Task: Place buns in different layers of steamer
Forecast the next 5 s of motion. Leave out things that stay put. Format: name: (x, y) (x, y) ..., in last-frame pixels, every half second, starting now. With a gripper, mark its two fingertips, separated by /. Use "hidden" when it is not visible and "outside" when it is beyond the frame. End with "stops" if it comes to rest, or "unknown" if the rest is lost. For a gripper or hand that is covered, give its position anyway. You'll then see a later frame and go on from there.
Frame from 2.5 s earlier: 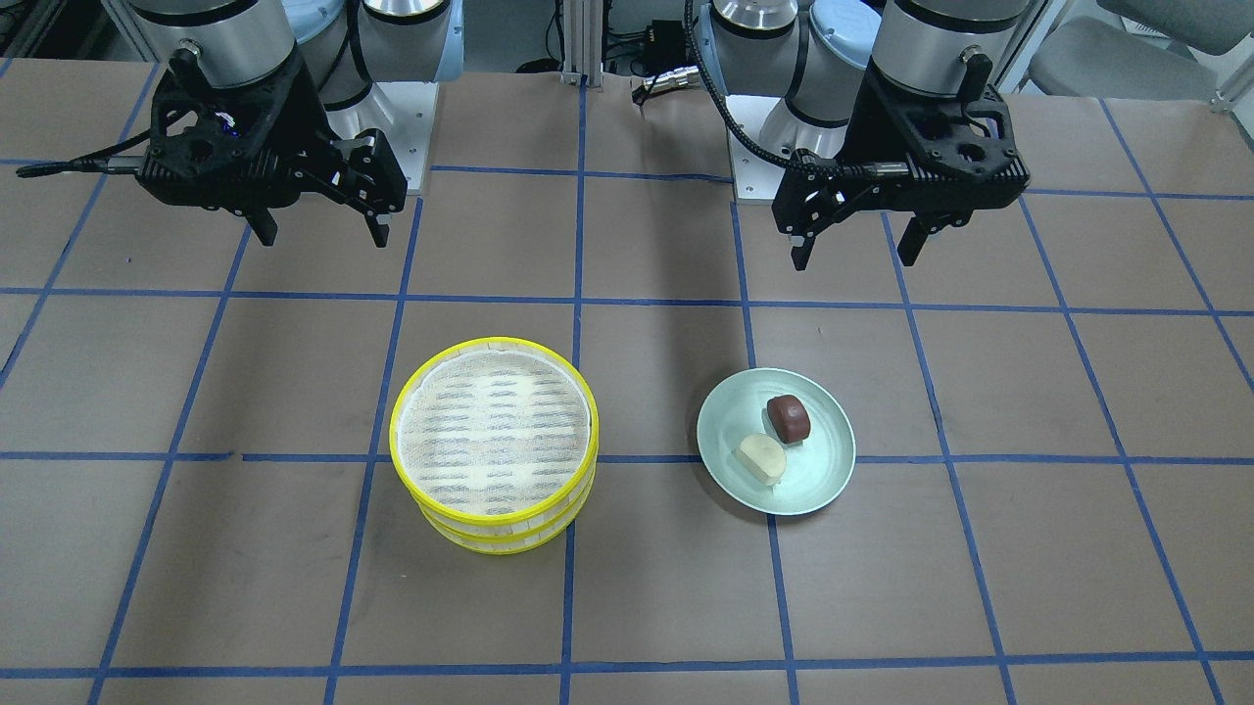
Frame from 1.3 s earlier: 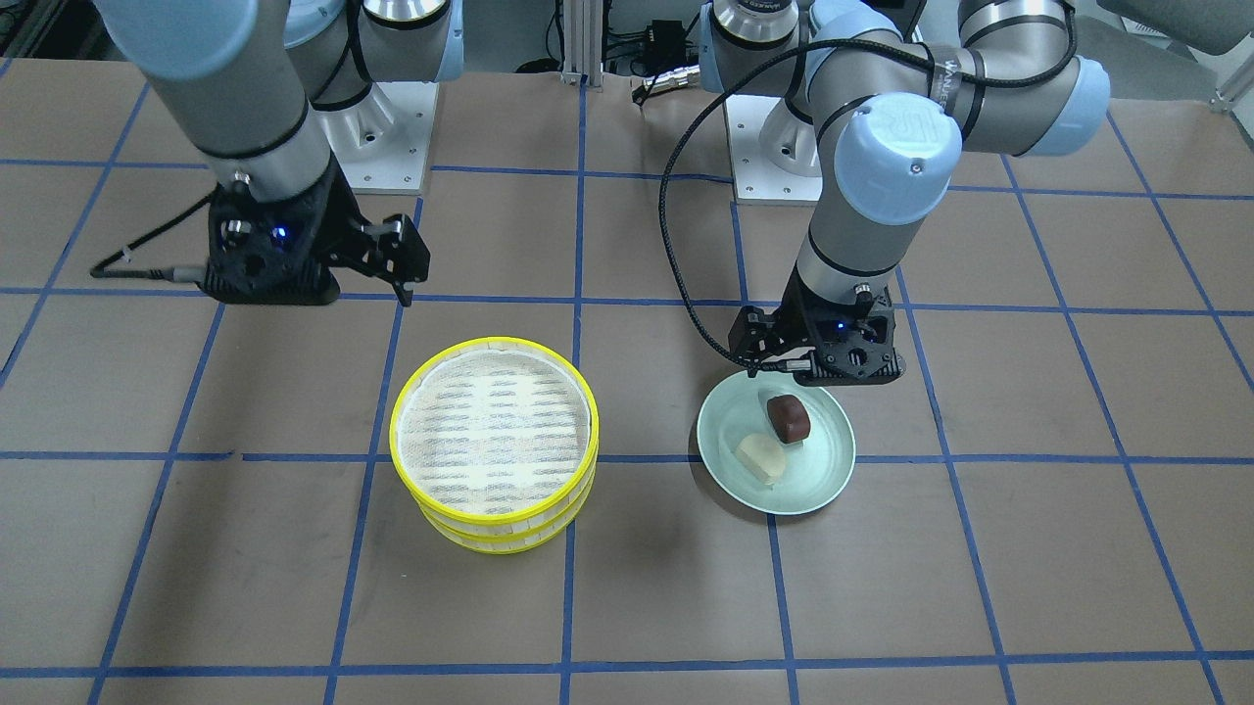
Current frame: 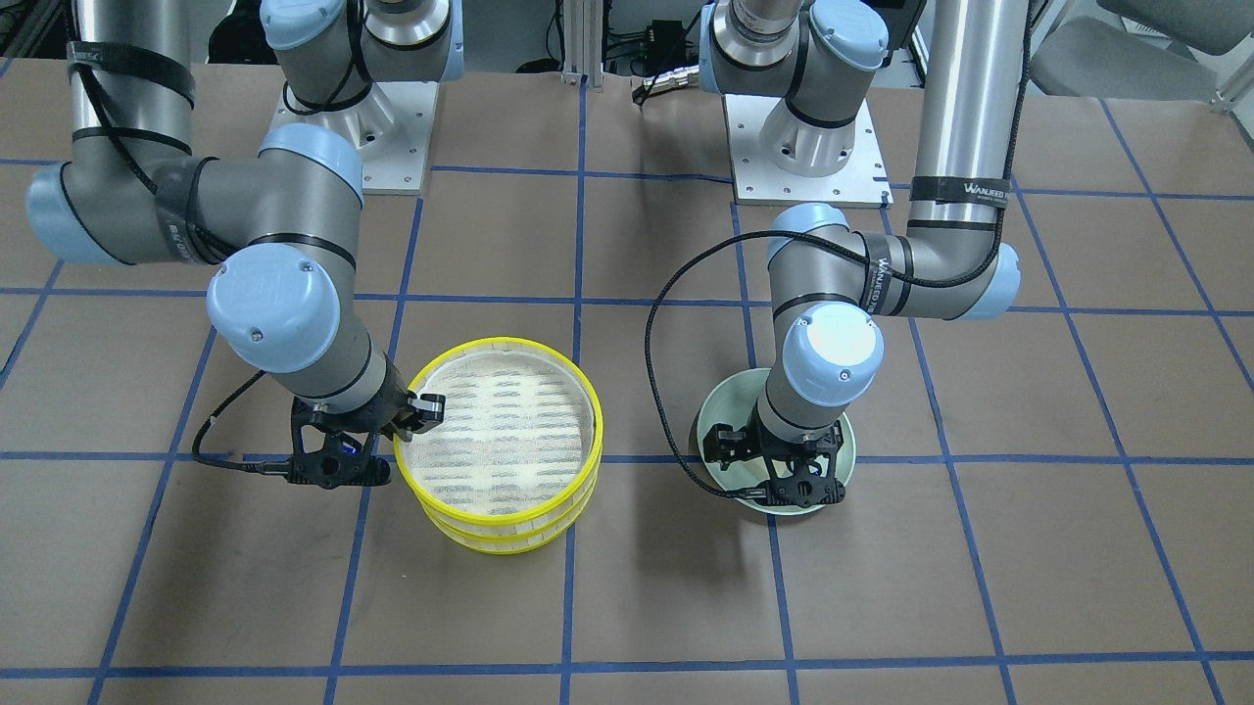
yellow-rimmed steamer layer: (498, 437) (442, 440) (386, 443) (333, 441) (284, 434) (247, 429) (289, 428) (395, 426) (487, 426) (504, 429) (513, 432)
robot's left gripper: (789, 462)/(721, 465) (776, 461)/(727, 463) (755, 468)/(744, 467) (673, 433)/(662, 434) (537, 424)/(528, 426) (516, 432)/(486, 439) (543, 427)/(467, 441) (712, 459)/(635, 465) (844, 438)/(773, 439) (832, 432)/(765, 433) (819, 429)/(754, 431)
robot's right gripper: (410, 432)/(395, 431) (404, 429)/(397, 429) (340, 438)/(332, 438) (193, 443)/(185, 444) (143, 438)/(135, 439) (146, 437)/(138, 438) (145, 435)/(137, 436) (232, 432)/(224, 433) (395, 416)/(387, 416) (420, 420)/(413, 420) (406, 423)/(399, 423)

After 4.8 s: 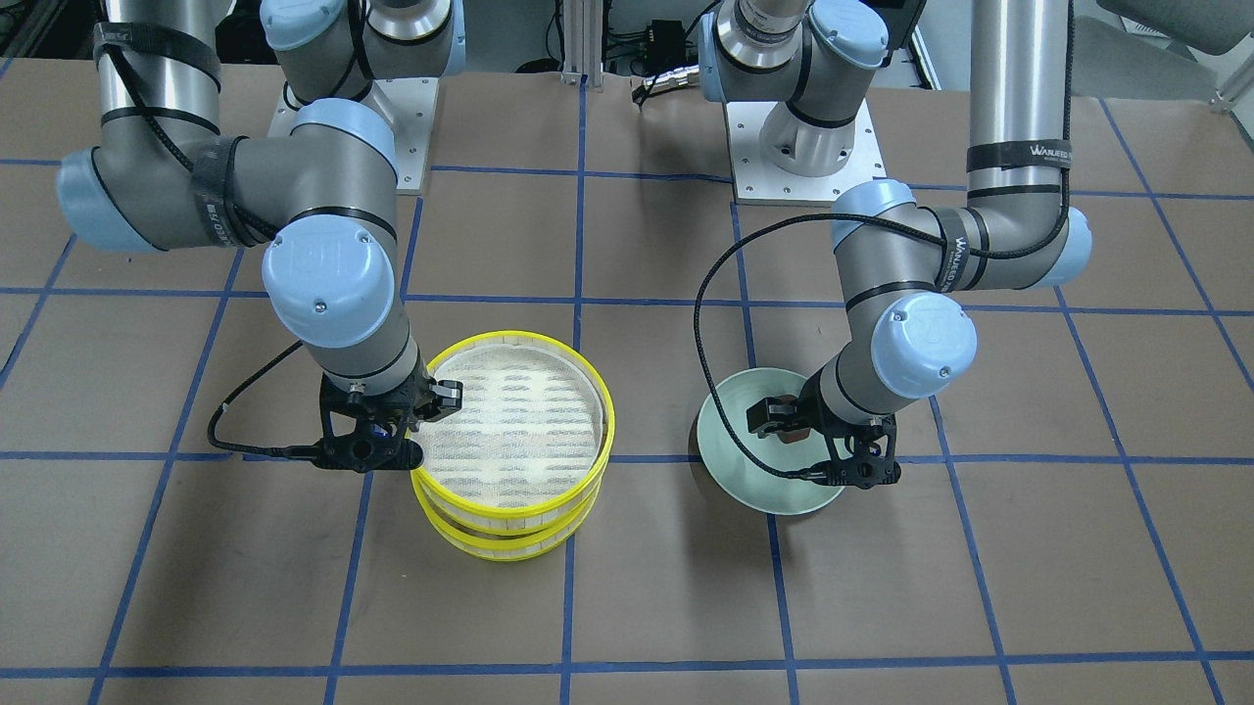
brown bun: (788, 417) (788, 425) (789, 433) (790, 439) hidden hidden hidden hidden hidden (547, 443) (554, 443)
robot's left gripper: (823, 431)/(758, 433) (813, 426)/(752, 428) (788, 430)/(766, 431) (782, 446)/(775, 446) (760, 447)/(752, 447) (732, 443)/(725, 443) (669, 433)/(661, 434) (570, 418)/(563, 420) (518, 421)/(509, 423) (542, 409)/(482, 427) (561, 406)/(493, 425)
robot's right gripper: (413, 422)/(406, 422) (406, 423)/(398, 423) (409, 429)/(402, 428) (411, 433)/(403, 433) (409, 434)/(401, 434) (428, 435)/(386, 434) (424, 426)/(338, 423) (363, 352)/(264, 344) (335, 304)/(232, 295) (333, 281)/(229, 271) (339, 255)/(237, 244)

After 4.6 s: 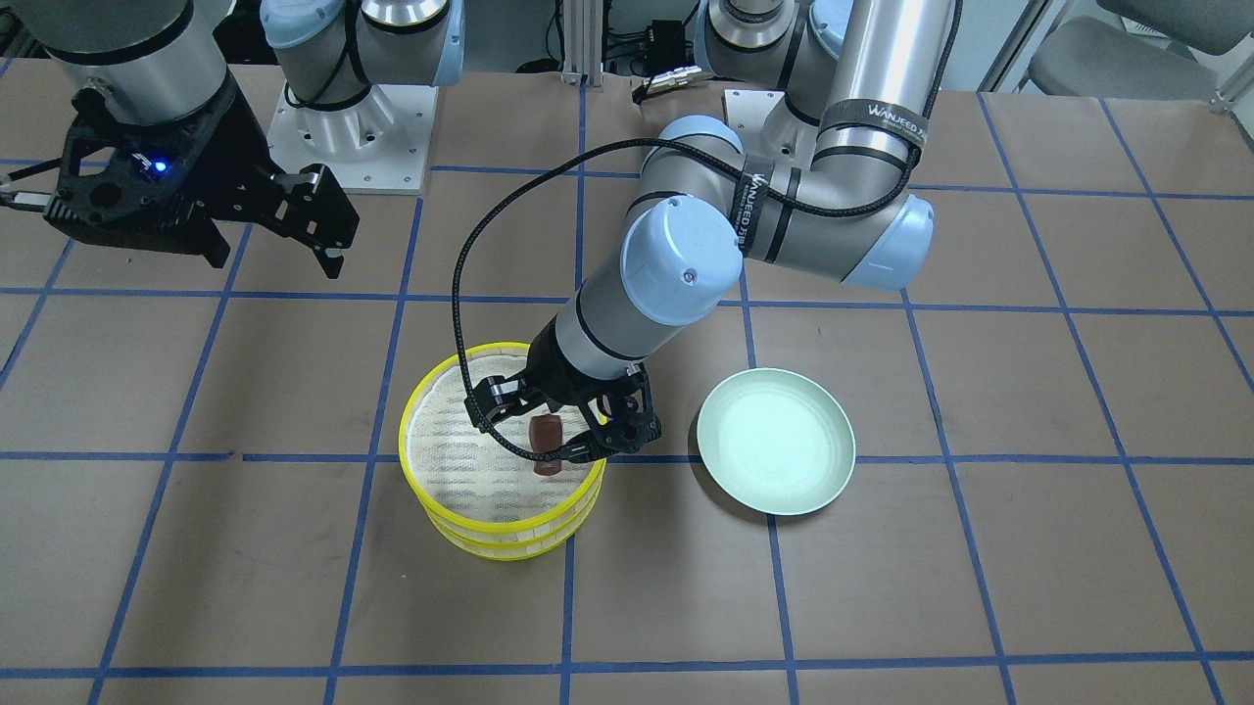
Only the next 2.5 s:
robot's left gripper: (544, 407)/(481, 426) (581, 407)/(508, 427) (701, 391)/(619, 400) (848, 316)/(759, 321) (897, 242)/(801, 249) (884, 241)/(790, 244)
robot's right gripper: (334, 270)/(231, 260) (340, 255)/(238, 244) (320, 273)/(217, 262) (297, 285)/(193, 275) stops

